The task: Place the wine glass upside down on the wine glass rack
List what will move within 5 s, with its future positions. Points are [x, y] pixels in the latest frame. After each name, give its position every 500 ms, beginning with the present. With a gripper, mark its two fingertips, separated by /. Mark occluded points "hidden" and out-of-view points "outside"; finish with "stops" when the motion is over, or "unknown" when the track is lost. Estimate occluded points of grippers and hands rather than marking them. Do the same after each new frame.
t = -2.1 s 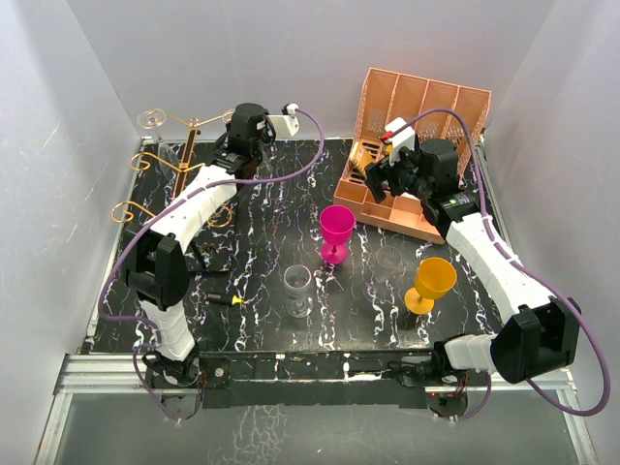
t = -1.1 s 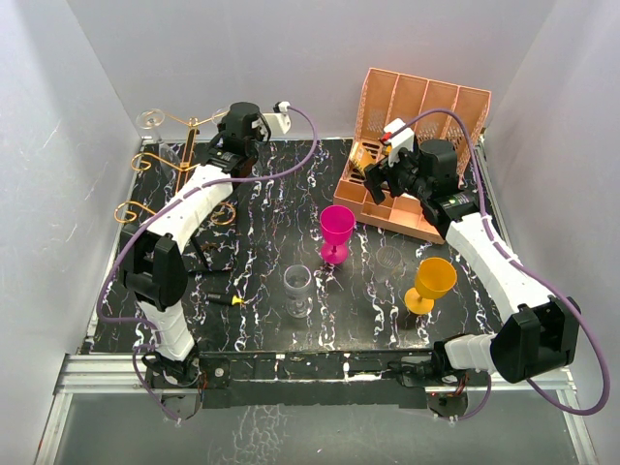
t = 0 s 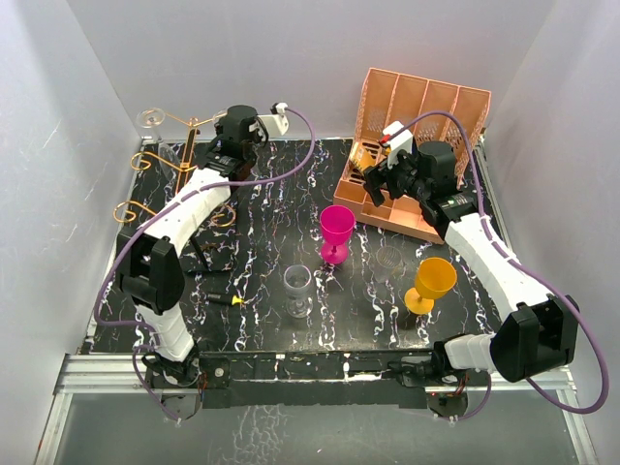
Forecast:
clear ribbed wine flute: [385, 270] [385, 270] [385, 270] [385, 270] [385, 270] [385, 270] [385, 270] [385, 270] [385, 270] [370, 243] [355, 214]
robot's left gripper: [221, 119]/[223, 123] [217, 119]/[219, 123] [208, 117]/[211, 123] [202, 119]/[206, 125] [191, 121]/[202, 128] [178, 127]/[212, 143] [166, 139]/[205, 156] stops
robot's right gripper: [365, 184]/[391, 165] [365, 184]/[391, 165] [365, 184]/[391, 165] [365, 184]/[391, 165] [363, 187]/[389, 167] [381, 193]/[408, 168] [391, 243]/[408, 221] [391, 251]/[401, 237] [389, 253]/[394, 246] [390, 250]/[392, 248] [375, 221]/[376, 219]

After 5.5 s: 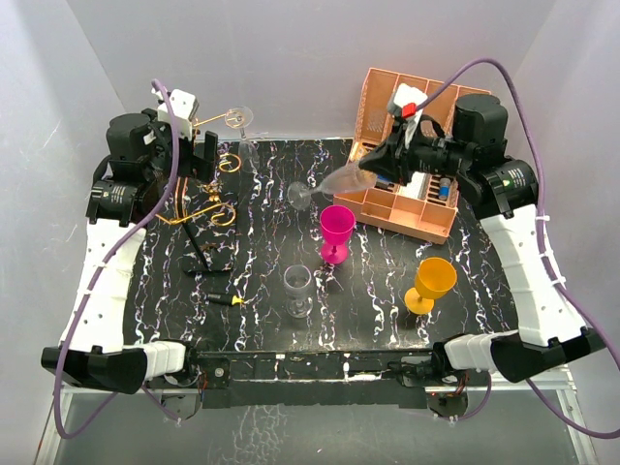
clear ribbed wine flute: [338, 183] [331, 131] [323, 128] [314, 132] [310, 138] [309, 142] [306, 147] [299, 157] [259, 140] [165, 119] [90, 145]
robot's left gripper: [180, 140]/[219, 155] [214, 139]/[245, 147] [233, 143]/[257, 147] [247, 150]/[263, 149] [255, 149]/[263, 149] [260, 150]/[263, 150] [261, 149]/[262, 149] [248, 151]/[249, 151] [208, 132]/[209, 132] [98, 113]/[100, 113] outside
robot's right gripper: [359, 162]/[360, 159] [359, 116]/[361, 115] [355, 112]/[357, 111] [348, 114]/[350, 113] [345, 121]/[346, 119] [343, 123]/[345, 121] [342, 126]/[345, 122] [350, 137]/[371, 115] [367, 133]/[395, 110] [363, 167]/[387, 147] [359, 176]/[382, 155]

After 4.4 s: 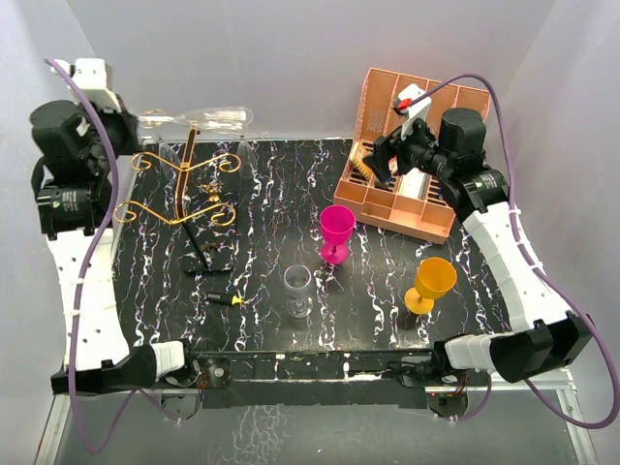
clear ribbed wine flute: [201, 119] [98, 131] [87, 170] [123, 184] [155, 190] [163, 181] [161, 176] hidden hidden hidden [150, 172]
robot's left gripper: [134, 117]/[136, 117] [2, 134]/[4, 134] [18, 159]/[20, 160] [98, 156]/[100, 157] [128, 156]/[129, 157] [147, 154]/[148, 155] [145, 146]/[146, 147] [139, 140]/[140, 141] [137, 140]/[138, 141] [140, 141]/[141, 142] [139, 146]/[140, 148]
robot's right gripper: [364, 157]/[390, 137] [360, 175]/[384, 154] [359, 176]/[383, 155] [359, 182]/[382, 161] [358, 182]/[381, 162] [357, 185]/[379, 165] [356, 186]/[379, 165] stops

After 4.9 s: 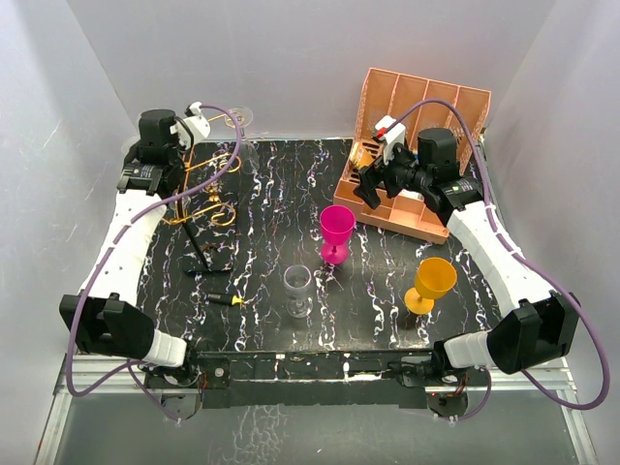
robot's left gripper: [139, 145]/[140, 146] [139, 150]/[140, 151] [137, 152]/[138, 153] [135, 154]/[136, 155] [138, 159]/[139, 161] [138, 159]/[139, 161] [145, 159]/[147, 161] [149, 160]/[151, 164] [148, 159]/[153, 164] [147, 158]/[154, 166] [140, 153]/[155, 170]

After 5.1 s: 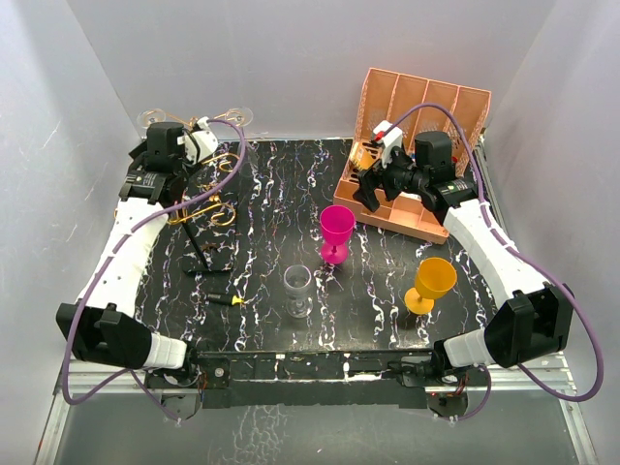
pink goblet: [336, 232] [336, 232] [336, 232] [333, 227] [331, 212] [334, 151] [336, 123] [336, 129] [335, 133] [332, 135] [327, 141]
robot's left gripper: [141, 152]/[160, 172] [155, 141]/[183, 161] [155, 136]/[186, 154] [153, 135]/[184, 154] [151, 135]/[189, 153] [179, 125]/[218, 139] [239, 119]/[263, 122] [279, 139]/[293, 138] [290, 142]/[298, 143] [295, 143]/[296, 143] [289, 141]/[290, 141]
robot's right gripper: [354, 195]/[377, 171] [350, 202]/[369, 181] [341, 216]/[355, 199] [344, 216]/[347, 211] [338, 194]/[339, 192] [351, 130]/[353, 128] [365, 105]/[367, 104] [367, 114]/[368, 112] [365, 115]/[367, 114] [364, 120]/[366, 118] [358, 133]/[373, 120]

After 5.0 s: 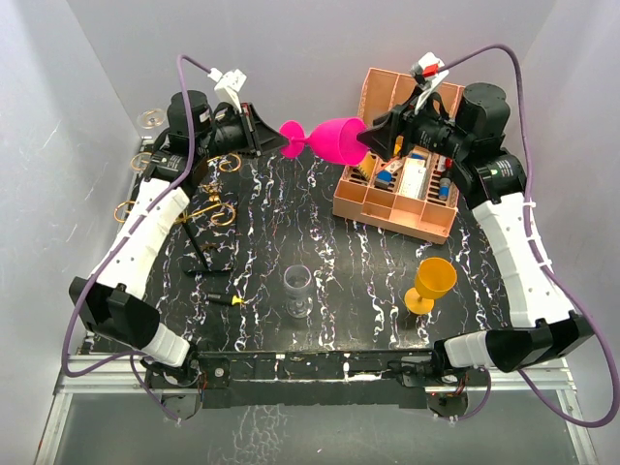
pink goblet: [327, 140] [303, 154] [273, 175] [250, 189] [236, 195] [228, 191] [229, 188] [231, 187] [234, 186] [240, 187] [244, 190]
robot's left gripper: [289, 140]/[289, 141] [263, 137]/[264, 138] [236, 148]/[237, 149] [217, 156]/[218, 157] [209, 162]/[210, 163] [203, 159]/[203, 160] [206, 154]/[207, 156] [212, 154]/[212, 155] [219, 153]/[219, 154] [224, 154]/[225, 155] [232, 157]/[233, 158]
robot's right gripper: [358, 133]/[373, 120] [370, 133]/[398, 112] [366, 157]/[394, 138] [362, 178]/[386, 157] [364, 179]/[388, 158] [363, 179]/[387, 158] [363, 179]/[387, 158] [363, 183]/[387, 162] stops

